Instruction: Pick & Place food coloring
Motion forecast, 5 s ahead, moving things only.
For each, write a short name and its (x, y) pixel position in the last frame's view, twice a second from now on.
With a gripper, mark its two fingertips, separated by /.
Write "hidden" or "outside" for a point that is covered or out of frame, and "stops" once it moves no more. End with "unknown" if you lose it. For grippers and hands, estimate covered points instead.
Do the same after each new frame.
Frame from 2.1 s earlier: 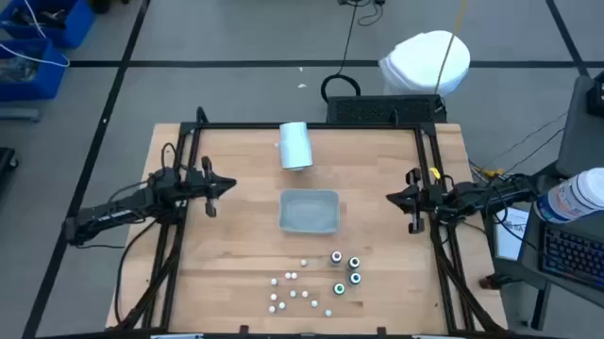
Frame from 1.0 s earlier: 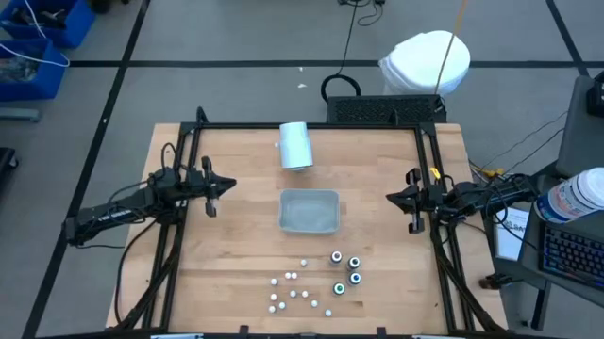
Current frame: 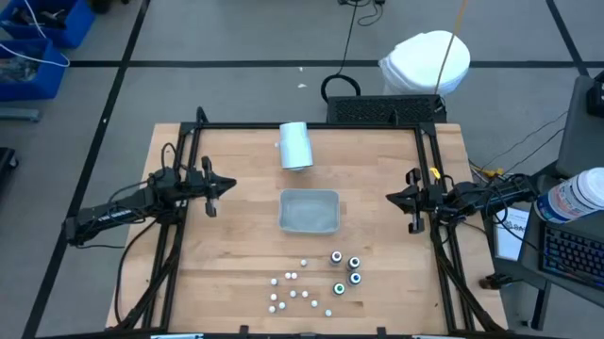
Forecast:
robot's left gripper: (238, 181)/(238, 183) (238, 181)/(238, 183) (238, 181)/(238, 183) (238, 181)/(238, 183) (238, 181)/(238, 183) (238, 181)/(238, 183) (238, 181)/(238, 183) (237, 177)/(237, 179) (233, 209)/(232, 211) (244, 208)/(243, 210) (244, 207)/(244, 208)
robot's right gripper: (383, 200)/(383, 200) (383, 200)/(383, 200) (383, 200)/(383, 200) (383, 200)/(383, 200) (383, 200)/(383, 200) (383, 199)/(383, 199) (384, 199)/(384, 199) (378, 197)/(378, 197) (376, 209)/(376, 209) (374, 213)/(374, 213) (339, 247)/(339, 247)

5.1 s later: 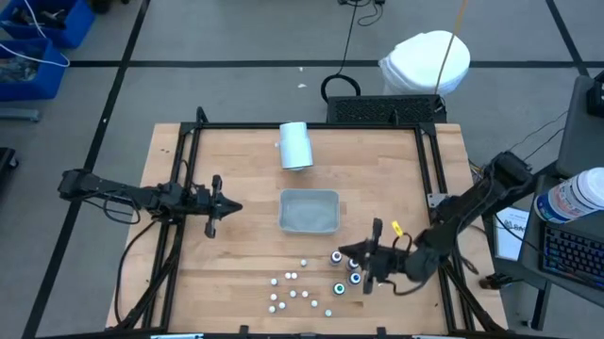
robot's left gripper: (244, 207)/(244, 208) (243, 194)/(243, 197) (242, 190)/(242, 193) (241, 191)/(241, 194) (240, 190)/(240, 193) (238, 180)/(238, 183) stops
robot's right gripper: (338, 249)/(338, 249) (338, 251)/(338, 251) (336, 243)/(336, 243) (336, 243)/(336, 243) (336, 243)/(336, 243) (336, 243)/(336, 243) (335, 240)/(335, 240) (332, 247)/(332, 247) (364, 269)/(364, 269) (361, 283)/(361, 283) (360, 282)/(360, 282)

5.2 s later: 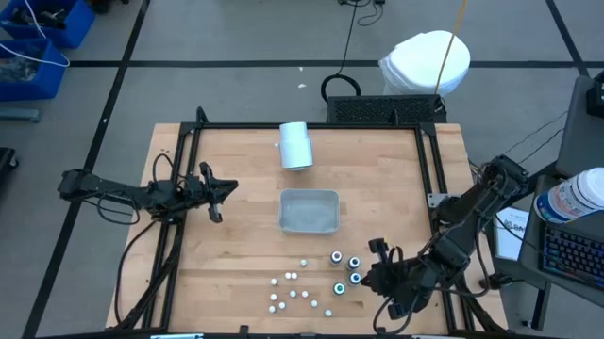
robot's right gripper: (360, 282)/(360, 282) (358, 279)/(358, 279) (358, 278)/(358, 278) (358, 278)/(358, 278) (358, 278)/(358, 278) (358, 278)/(358, 278) (358, 278)/(358, 278) (347, 272)/(346, 267) (338, 263)/(337, 246) (333, 262)/(331, 246) (331, 266)/(328, 250)

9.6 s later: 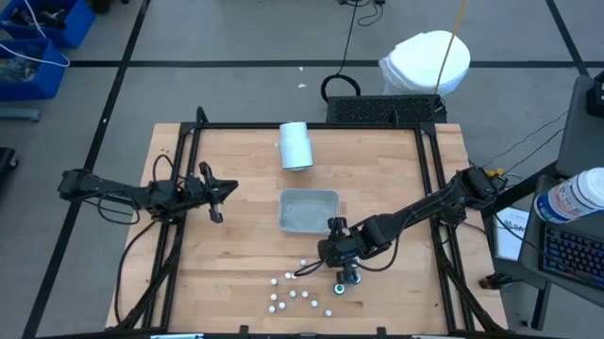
robot's right gripper: (329, 258)/(328, 252) (326, 251)/(326, 251) (327, 258)/(325, 252) (325, 267)/(322, 251) (326, 266)/(324, 251) (329, 265)/(328, 251) (328, 261)/(328, 256) (324, 268)/(321, 254) (319, 272)/(315, 256) (318, 273)/(314, 258) (317, 270)/(315, 263)

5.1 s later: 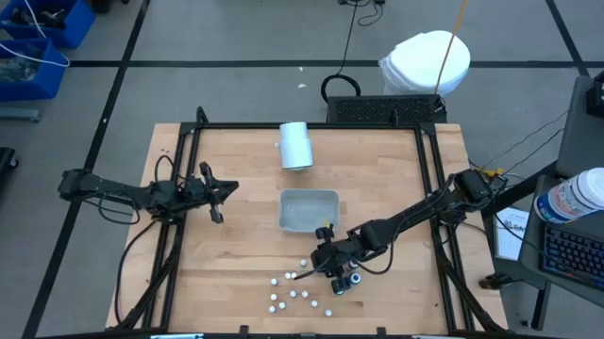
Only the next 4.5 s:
robot's right gripper: (317, 270)/(315, 262) (317, 269)/(315, 262) (317, 270)/(315, 262) (306, 247)/(305, 239) (288, 193)/(289, 185) (284, 194)/(286, 187) (286, 194)/(288, 187) (287, 198)/(288, 191) (287, 200)/(289, 192) (283, 201)/(286, 188)

